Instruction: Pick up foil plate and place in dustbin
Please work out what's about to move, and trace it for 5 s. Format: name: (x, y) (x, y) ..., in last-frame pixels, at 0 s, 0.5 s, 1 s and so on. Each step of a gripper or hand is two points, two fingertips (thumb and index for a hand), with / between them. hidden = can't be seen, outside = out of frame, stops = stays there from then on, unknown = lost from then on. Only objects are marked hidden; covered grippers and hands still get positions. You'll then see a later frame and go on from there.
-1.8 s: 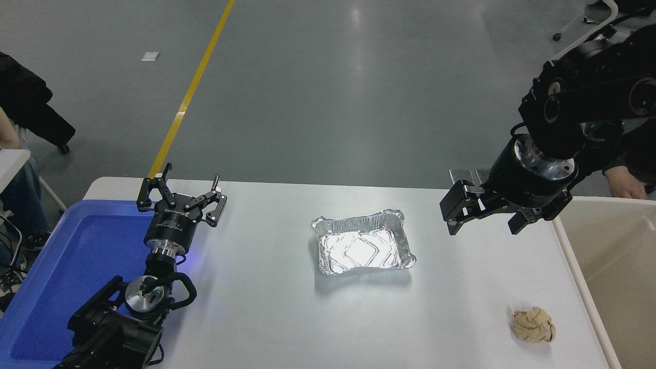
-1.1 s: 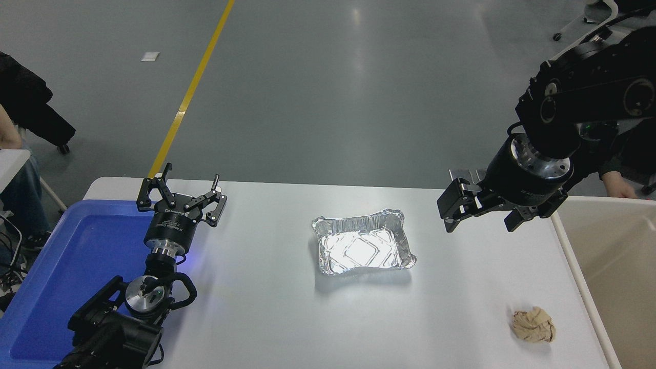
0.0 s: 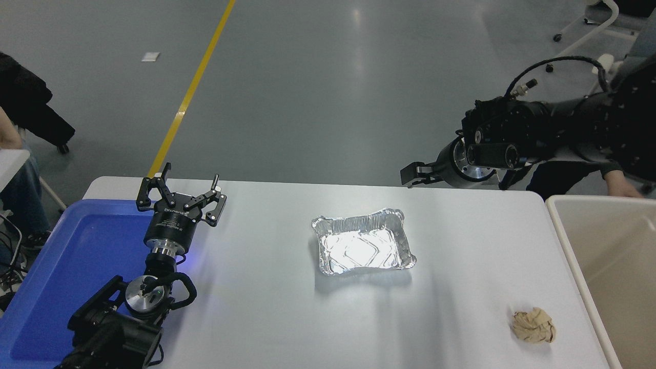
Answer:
aluminium foil tray: (363, 243) (363, 243) (363, 243) (363, 243) (363, 243) (363, 243) (363, 243) (363, 243) (364, 242) (356, 237) (345, 211)
robot's right gripper: (415, 181)/(458, 180) (414, 203)/(453, 205) (400, 223)/(437, 229) (402, 233)/(437, 239) (400, 239)/(435, 244) (400, 241)/(428, 245) (400, 240)/(423, 242) (400, 244)/(422, 243) (411, 249)/(411, 249) (408, 248)/(408, 248) (390, 223)/(390, 223)

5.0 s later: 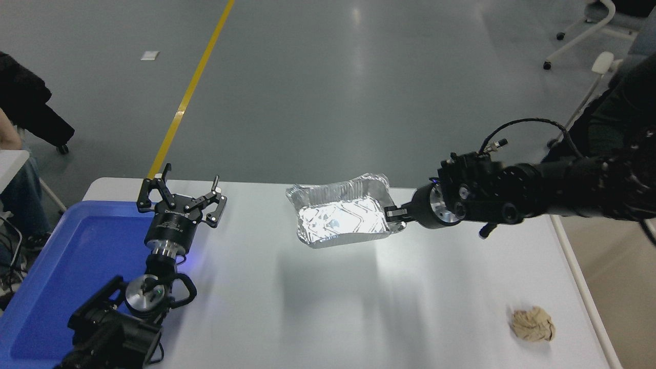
aluminium foil tray: (345, 210) (397, 132) (517, 60) hidden hidden hidden (655, 267) hidden hidden hidden hidden
human hand: outside (618, 196)/(631, 199) (616, 196)/(631, 199) (623, 196)/(639, 196) (632, 196)/(650, 191) (629, 196)/(646, 194) (626, 196)/(641, 199) (630, 197)/(646, 199) (634, 197)/(650, 199) (633, 196)/(652, 198) (627, 197)/(643, 199)
robot's right gripper: (391, 222)/(391, 222) (452, 144)/(452, 144) (545, 88)/(545, 88) outside outside outside outside outside outside outside (629, 170)/outside

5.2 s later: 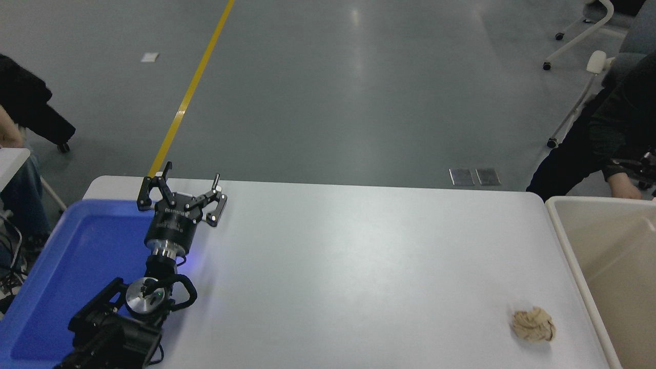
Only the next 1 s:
robot's right gripper: (619, 163)/outside (546, 158)/(598, 165) (460, 205)/(508, 199)

